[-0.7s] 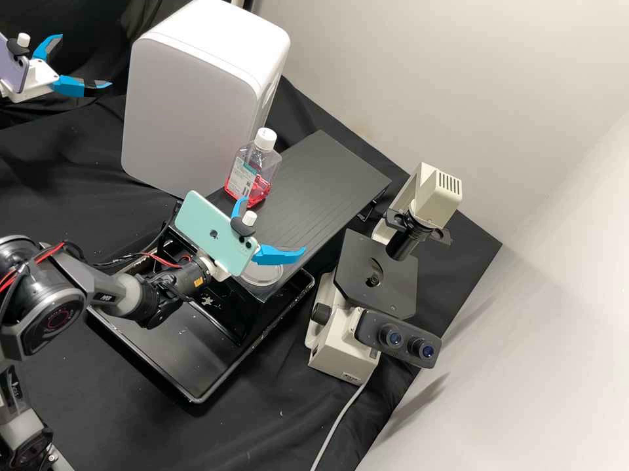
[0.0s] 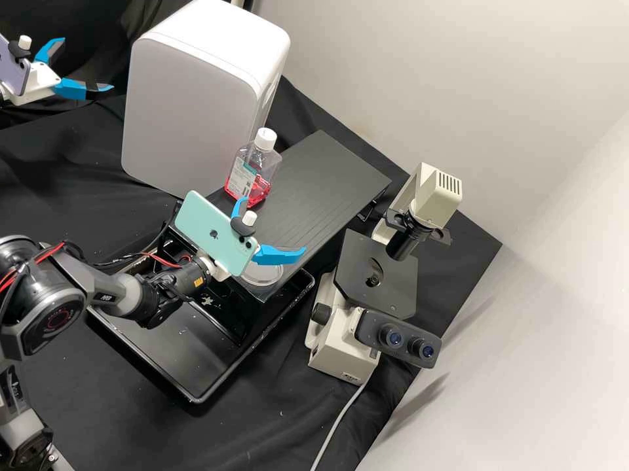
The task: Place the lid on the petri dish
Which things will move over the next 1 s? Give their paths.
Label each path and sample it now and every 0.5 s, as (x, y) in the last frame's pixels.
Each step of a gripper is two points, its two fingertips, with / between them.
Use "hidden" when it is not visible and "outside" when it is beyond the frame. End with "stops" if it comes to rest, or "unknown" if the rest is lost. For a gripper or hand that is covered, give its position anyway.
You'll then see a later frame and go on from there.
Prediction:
robot's left gripper: (107, 91)/(60, 46) (116, 135)/(85, 89) (102, 173)/(88, 122)

